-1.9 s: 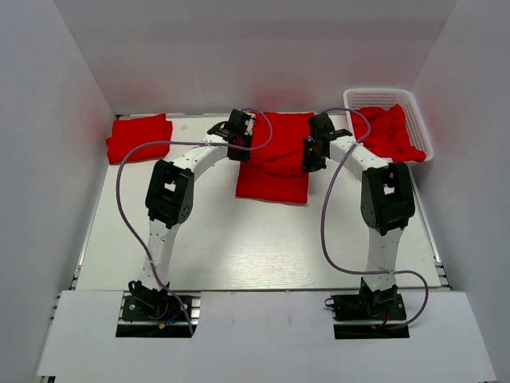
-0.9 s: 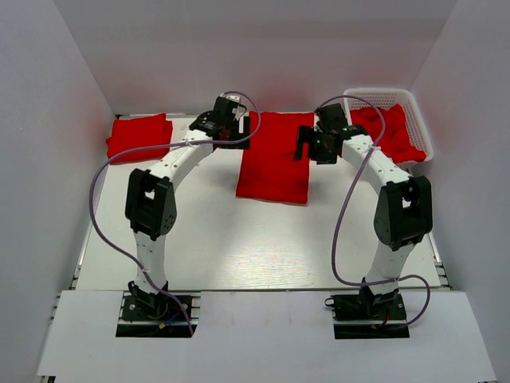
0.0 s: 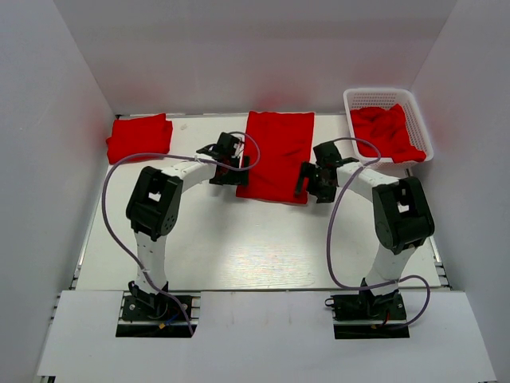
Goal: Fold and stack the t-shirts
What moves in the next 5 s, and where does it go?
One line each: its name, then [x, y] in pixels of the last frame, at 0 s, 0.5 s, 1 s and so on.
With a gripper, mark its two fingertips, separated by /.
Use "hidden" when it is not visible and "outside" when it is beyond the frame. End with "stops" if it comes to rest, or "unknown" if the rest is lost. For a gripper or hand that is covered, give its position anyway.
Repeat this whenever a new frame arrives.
red t-shirt: [276, 158] [275, 161] [271, 173] [265, 194] [265, 186] [260, 179] [259, 174] [259, 171] stops
robot's left gripper: [223, 183]/[245, 185] [241, 187]/[248, 188] [240, 209]/[240, 209] [233, 229]/[233, 229] [234, 208]/[234, 208] [229, 182]/[229, 182] [228, 162]/[228, 162] [230, 156]/[230, 156] [231, 152]/[231, 152] [232, 152]/[235, 152] [215, 147]/[238, 143]
robot's right gripper: [296, 194]/[318, 200] [302, 200]/[306, 202] [307, 214]/[307, 214] [307, 231]/[307, 231] [302, 203]/[302, 203] [297, 174]/[297, 174] [298, 164]/[298, 164] [297, 155]/[297, 155] [294, 151]/[294, 151] [294, 151]/[294, 151] [281, 139]/[300, 144]

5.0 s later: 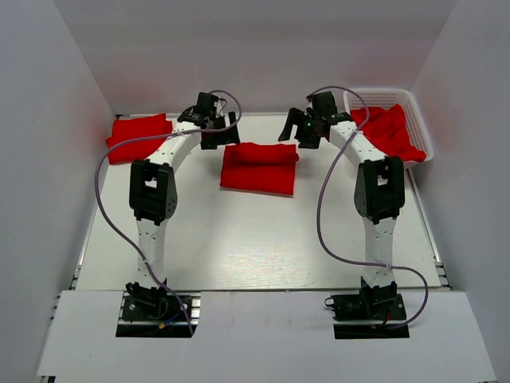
red t-shirt: [259, 168] [259, 168] [259, 168] [258, 166] [257, 163] [257, 163] [257, 163] [259, 162] [240, 152] [213, 141] [182, 135]
robot's left gripper: [217, 147]/[239, 142] [213, 159]/[236, 155] [218, 171]/[240, 168] [216, 178]/[238, 176] [213, 170]/[236, 167] [213, 168]/[235, 165] [221, 163]/[240, 161] [237, 163]/[238, 163] [227, 145]/[229, 145] [197, 123]/[199, 124] [169, 115]/[170, 116]
robot's right gripper: [280, 139]/[299, 145] [271, 164]/[291, 164] [255, 172]/[274, 171] [246, 151]/[264, 150] [244, 140]/[262, 135] [272, 136]/[294, 133] [297, 144]/[322, 145] [306, 149]/[332, 152] [314, 151]/[340, 155] stops

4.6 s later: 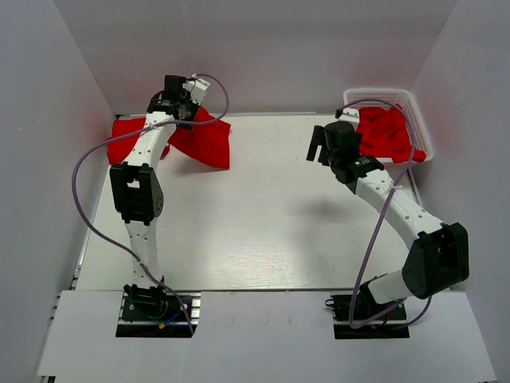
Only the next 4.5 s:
red t-shirt: [203, 139] [176, 133] [161, 128] [151, 123] [143, 122] [138, 127] [134, 133] stops
robot's left gripper: [188, 121]/[190, 122] [163, 112]/[165, 113] [151, 105]/[153, 106] [136, 98]/[138, 99] [120, 100]/[122, 101] [118, 109]/[120, 110] [103, 99]/[130, 106] [118, 104]/[144, 109] [186, 141]/[210, 140] [206, 200]/[232, 201]
robot's right gripper: [314, 149]/[341, 153] [311, 149]/[337, 153] [310, 150]/[336, 155] [306, 151]/[331, 156] [303, 148]/[328, 152] [301, 147]/[325, 151] [297, 146]/[321, 150] [295, 148]/[319, 151] [302, 165]/[326, 169] [310, 199]/[333, 203]

